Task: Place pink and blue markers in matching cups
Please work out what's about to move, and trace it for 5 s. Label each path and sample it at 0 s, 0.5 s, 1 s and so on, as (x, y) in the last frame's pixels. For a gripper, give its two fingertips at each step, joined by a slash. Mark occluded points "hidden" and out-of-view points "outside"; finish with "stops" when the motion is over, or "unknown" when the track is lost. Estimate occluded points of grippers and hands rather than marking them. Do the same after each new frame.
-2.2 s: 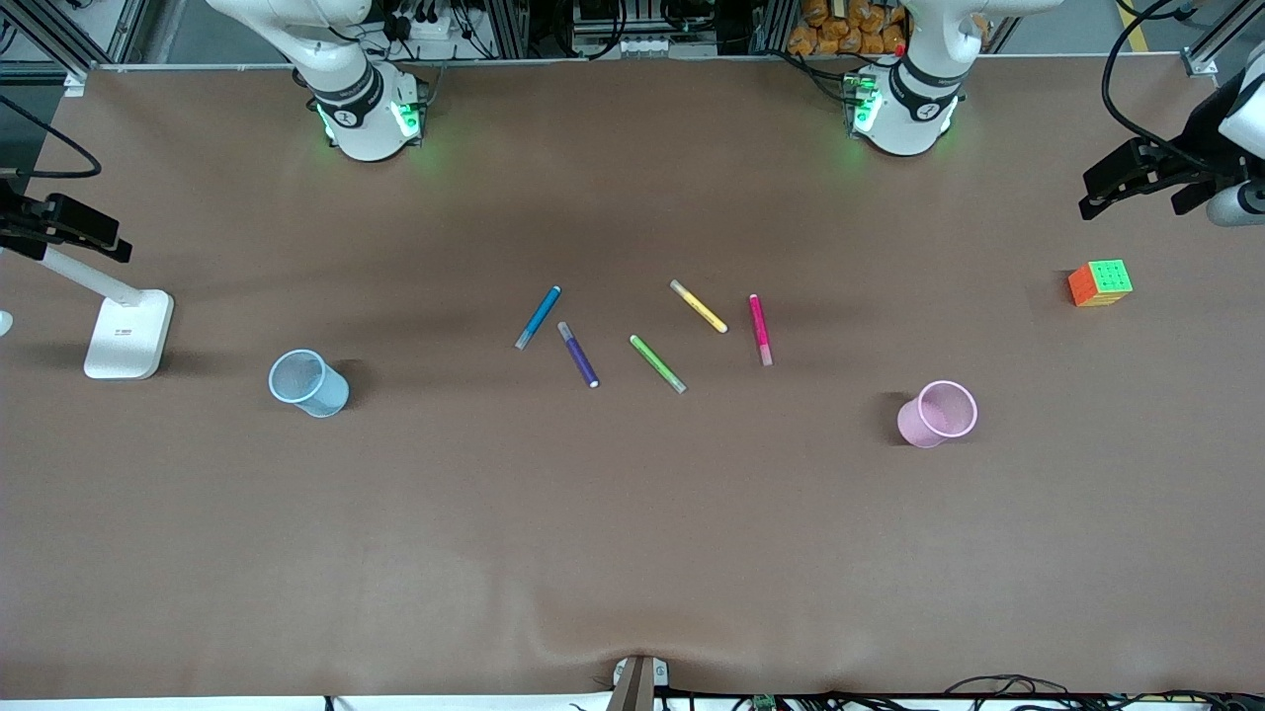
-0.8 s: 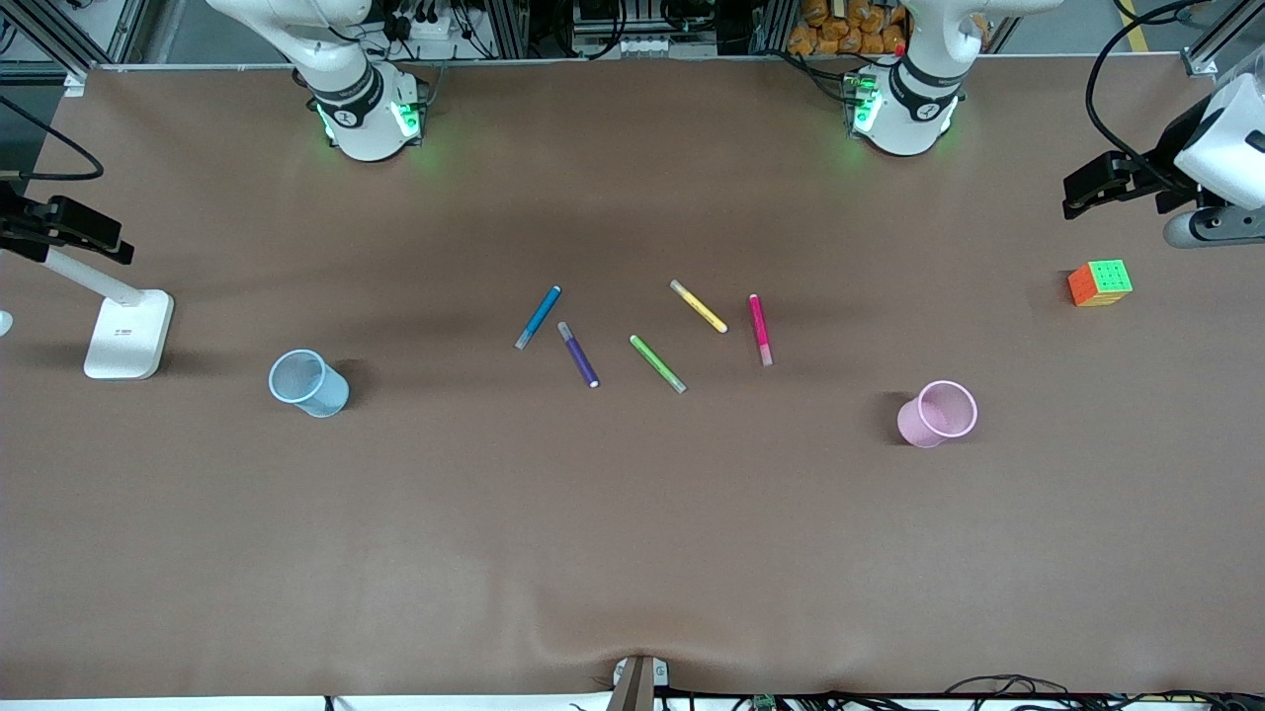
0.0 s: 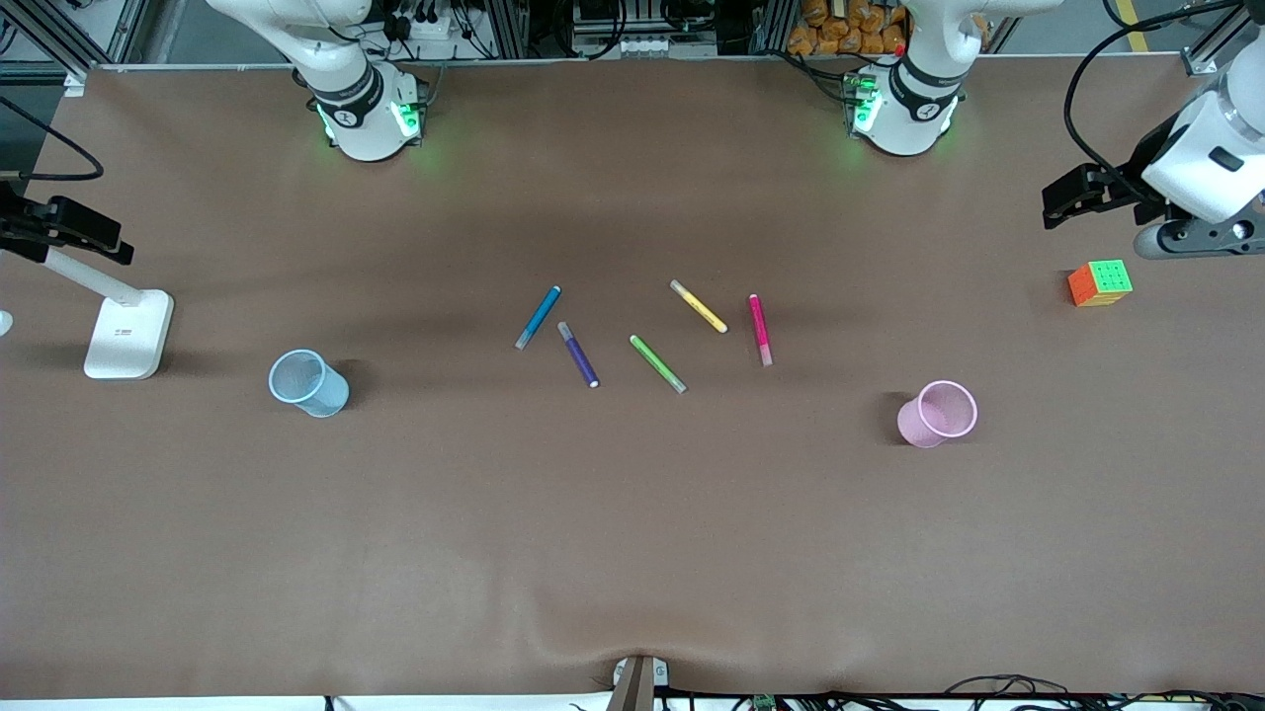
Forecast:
robot's left gripper: (1050, 226)/(1134, 221) (1033, 247)/(1115, 242) (1004, 260)/(1083, 256) (962, 287)/(1036, 282) (907, 322)/(977, 315) (834, 346)/(896, 334) (779, 358)/(834, 342) (762, 358)/(809, 343) (751, 362)/(786, 350) (749, 357)/(776, 348) (759, 355)/(768, 352)
robot's right gripper: (50, 255)/(129, 257) (50, 256)/(129, 257) (49, 256)/(128, 258) (44, 259)/(122, 261) (53, 287)/(129, 289) (83, 298)/(154, 300) (130, 299)/(201, 303) (205, 318)/(269, 324) (310, 336)/(368, 353) (415, 341)/(466, 365) (484, 335)/(526, 359)

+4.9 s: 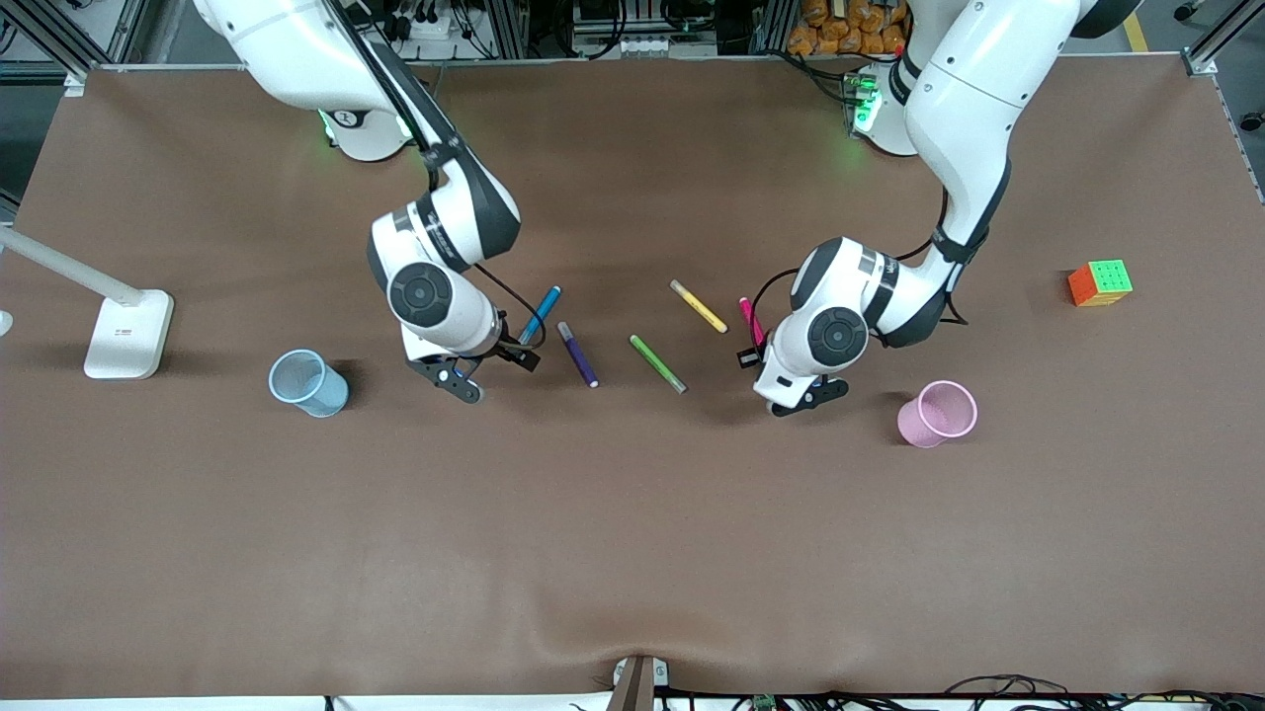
pink marker: (755, 332) (778, 334) (879, 348) (951, 369) (989, 391) (1001, 416) (996, 431) hidden hidden hidden hidden
blue marker: (538, 316) (538, 316) (539, 317) (535, 319) (509, 322) (440, 339) (365, 372) (323, 398) (304, 407) stops
robot's left gripper: (759, 355)/(767, 352) (786, 361)/(795, 357) (885, 375)/(896, 370) (975, 401)/(987, 396) (1017, 422)/(1029, 416) (1020, 438)/(1030, 430) (1008, 447)/(1017, 440) (983, 446)/(991, 438) (964, 442)/(972, 434) (965, 441)/(976, 430) (956, 453)/(995, 412)
robot's right gripper: (482, 333)/(525, 358) (495, 339)/(524, 357) (513, 331)/(538, 347) (525, 338)/(532, 343) (495, 339)/(502, 343) (423, 355)/(434, 358) (359, 394)/(371, 394) (305, 424)/(316, 423) (264, 436)/(276, 435) (274, 437)/(285, 436) (282, 429)/(293, 428)

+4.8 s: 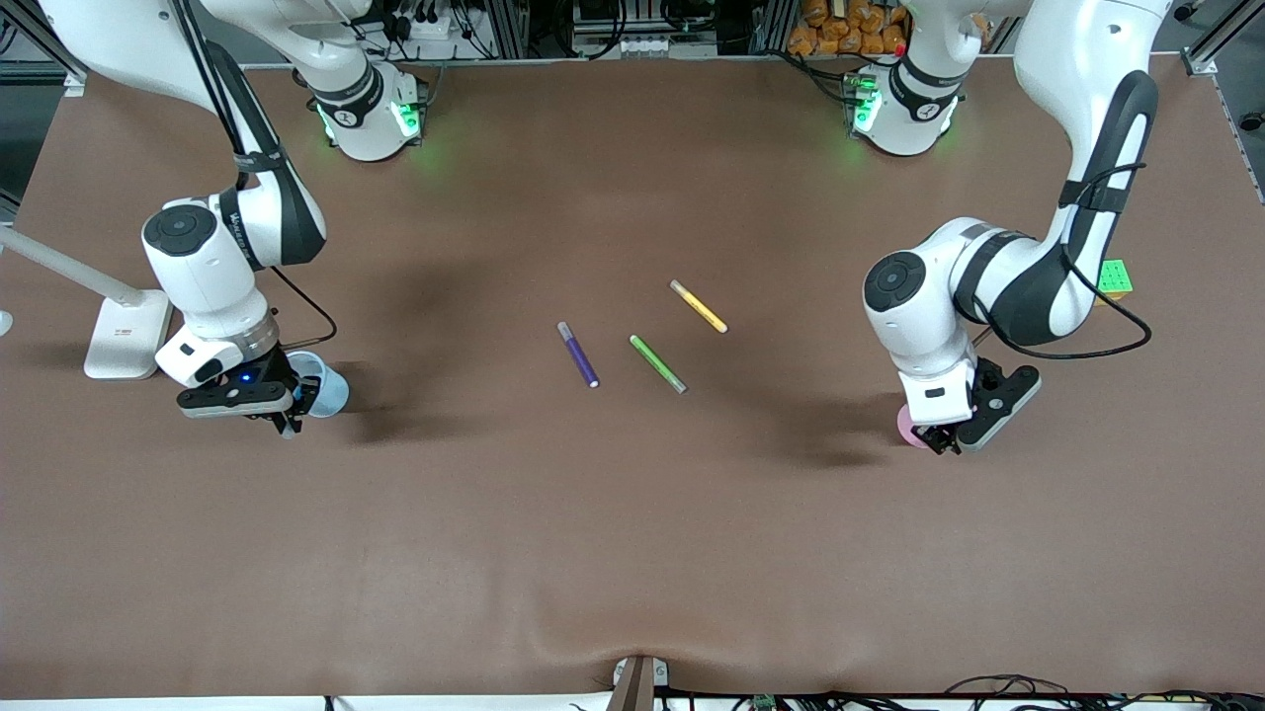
robot's left gripper: (961, 449)/(989, 419) (958, 455)/(1000, 411) (972, 460)/(1013, 415) (990, 460)/(1036, 415) (1004, 451)/(1052, 405) (1021, 433)/(1074, 385) (1014, 418)/(1071, 372) (998, 387)/(1060, 347) (1031, 339)/(1103, 315) (1051, 262)/(1128, 250) (1058, 220)/(1141, 218)
robot's right gripper: (283, 431)/(293, 430) (276, 426)/(287, 425) (255, 425)/(298, 422) (217, 424)/(280, 427) (189, 374)/(253, 385) (156, 297)/(227, 303) (103, 265)/(183, 262) (111, 270)/(188, 267) (108, 271)/(186, 268) (106, 275)/(184, 271) (100, 279)/(179, 275)

